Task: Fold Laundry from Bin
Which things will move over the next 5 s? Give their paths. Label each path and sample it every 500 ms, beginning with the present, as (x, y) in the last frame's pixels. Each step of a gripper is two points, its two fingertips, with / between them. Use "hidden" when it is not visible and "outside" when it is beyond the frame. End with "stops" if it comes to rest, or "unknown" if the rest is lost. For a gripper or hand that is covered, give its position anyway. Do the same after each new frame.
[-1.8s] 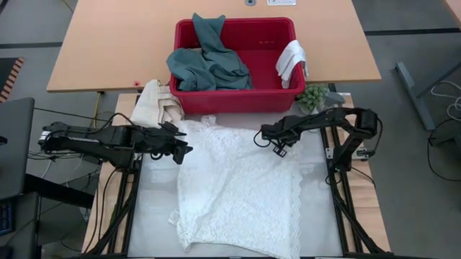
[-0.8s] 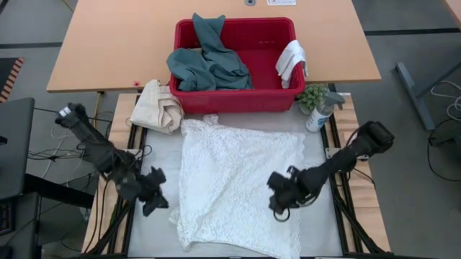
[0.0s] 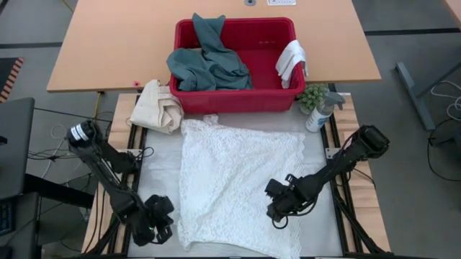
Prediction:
white lace shirt: (238, 187) (238, 187) (246, 188) (254, 189) stops
robot's left gripper: (174, 222)/(174, 222) (178, 218)/(178, 218) (168, 224)/(168, 224) (168, 242)/(168, 242) (183, 188)/(183, 188) (193, 205)/(193, 205) (206, 197)/(208, 198) (209, 195)/(213, 199) (204, 202)/(207, 207) (205, 207)/(205, 208) (187, 207)/(187, 207)
robot's right gripper: (275, 199)/(275, 199) (277, 202)/(277, 202) (292, 206)/(292, 206) (307, 202)/(307, 202) (306, 204)/(306, 204) stops

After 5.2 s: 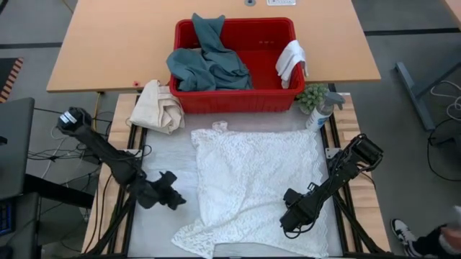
robot's left gripper: (187, 202)/(187, 202) (193, 215)/(193, 221) (196, 213)/(199, 221) (202, 205)/(204, 214) (206, 217)/(206, 217) (190, 214)/(190, 215) (182, 217)/(183, 218) (174, 219)/(178, 223) (180, 201)/(184, 201) (183, 204)/(189, 204) (194, 208)/(196, 208)

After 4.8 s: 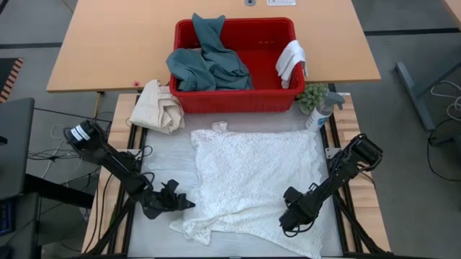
robot's left gripper: (191, 206)/(196, 206) (194, 208)/(195, 208) (182, 205)/(182, 205) (179, 196)/(180, 196) (168, 192)/(173, 195) (165, 189)/(170, 193) (163, 188)/(169, 191) (166, 184)/(171, 187) (170, 178)/(175, 181) stops

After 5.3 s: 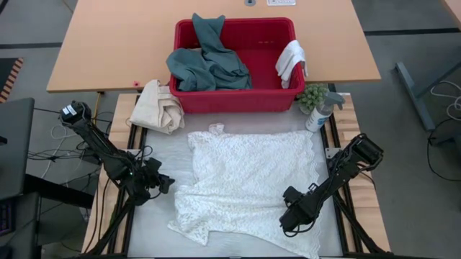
robot's left gripper: (170, 178)/(175, 181) (171, 177)/(176, 180) (175, 160)/(181, 162) (180, 146)/(188, 147) (188, 142)/(196, 142) (205, 145)/(209, 146) (201, 143)/(201, 143) (193, 121)/(193, 122) (182, 130)/(187, 135) (178, 157)/(185, 163) (178, 176)/(184, 180)

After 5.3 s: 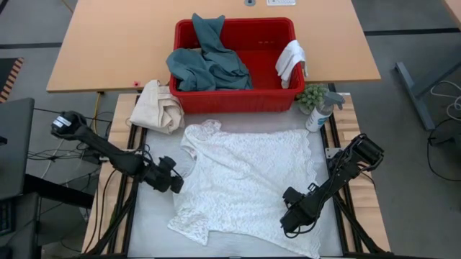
robot's left gripper: (176, 180)/(183, 184) (172, 193)/(178, 195) (175, 183)/(180, 185) (177, 181)/(183, 182) (182, 185)/(182, 185) (178, 195)/(178, 195) (173, 199)/(174, 199) (169, 196)/(173, 198) (165, 187)/(171, 188) (166, 158)/(171, 158) (171, 154)/(177, 153)

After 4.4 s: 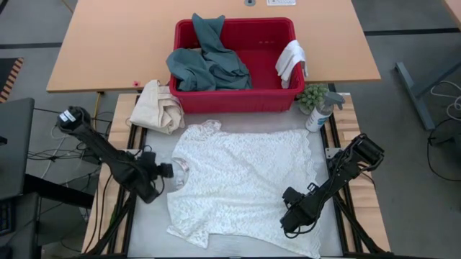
robot's left gripper: (166, 165)/(171, 165) (168, 152)/(174, 151) (174, 155)/(181, 154) (182, 139)/(182, 139) (174, 131)/(178, 134) (174, 164)/(179, 167) (183, 170)/(188, 173) (185, 175)/(185, 175) (174, 179)/(174, 179) (167, 179)/(167, 179) (177, 160)/(177, 160)

